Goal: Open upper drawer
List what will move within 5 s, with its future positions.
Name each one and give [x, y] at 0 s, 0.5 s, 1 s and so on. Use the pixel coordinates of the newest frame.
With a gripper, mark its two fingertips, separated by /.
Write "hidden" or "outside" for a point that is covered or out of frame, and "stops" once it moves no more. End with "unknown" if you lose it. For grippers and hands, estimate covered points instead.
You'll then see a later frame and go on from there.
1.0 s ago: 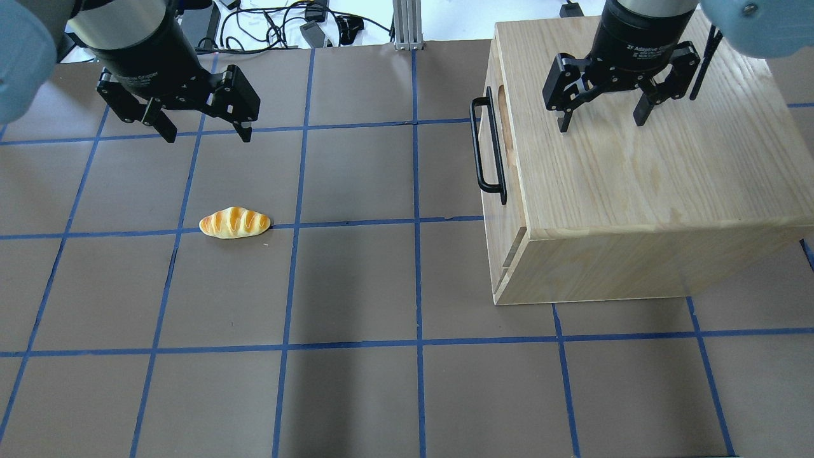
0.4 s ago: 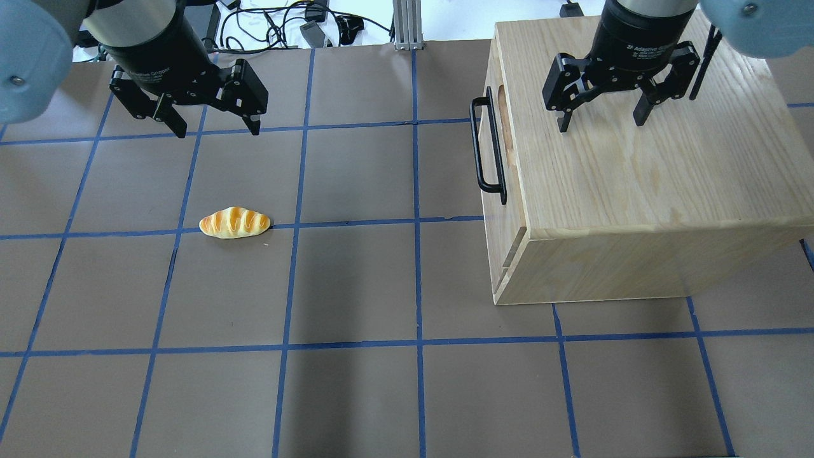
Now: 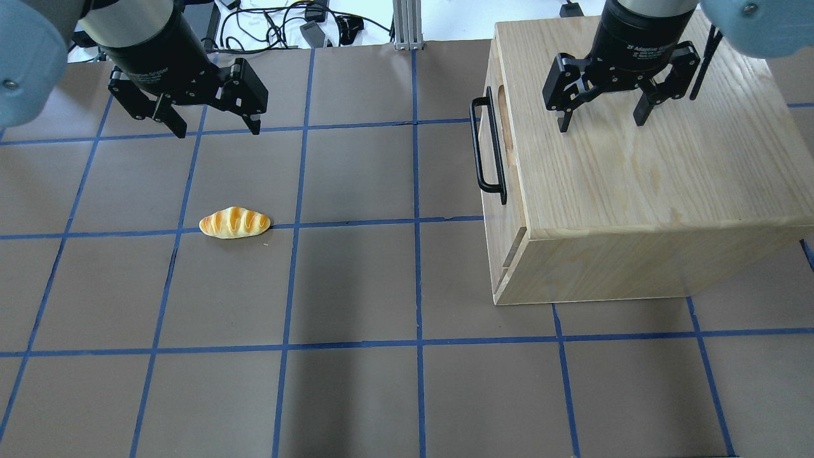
wooden upper drawer with black handle: [598, 150] [598, 150] [598, 150] [598, 150] [598, 150] [598, 150] [598, 150] [598, 150] [588, 151] [574, 151] [562, 151]
robot's left gripper: [187, 133]/[255, 129] [188, 135]/[256, 132] [222, 129]/[284, 119] [324, 121]/[378, 101] [399, 145]/[452, 125] [430, 155]/[482, 133] [434, 160]/[486, 139] [432, 165]/[483, 146] [422, 167]/[473, 150] [409, 163]/[462, 149] [398, 172]/[450, 161]

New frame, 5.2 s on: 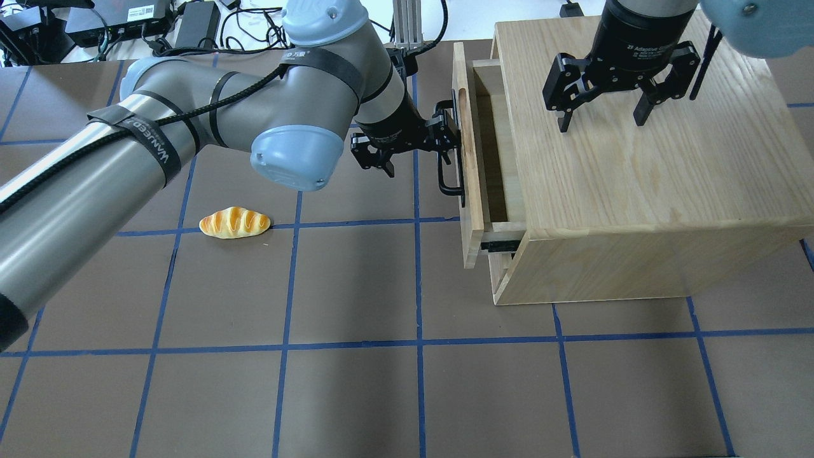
wooden upper drawer with black handle: [558, 151] [541, 151] [523, 152] [506, 153] [486, 153] [469, 154] [458, 154] [452, 154] stops
robot's left gripper: [394, 172]/[445, 160] [376, 165]/[427, 153] [367, 163]/[418, 150] [344, 163]/[395, 150] [324, 161]/[375, 149] [306, 159]/[356, 145] [296, 160]/[346, 145] [283, 157]/[333, 141] [274, 154]/[325, 138] [187, 146]/[249, 139] [154, 147]/[223, 143]

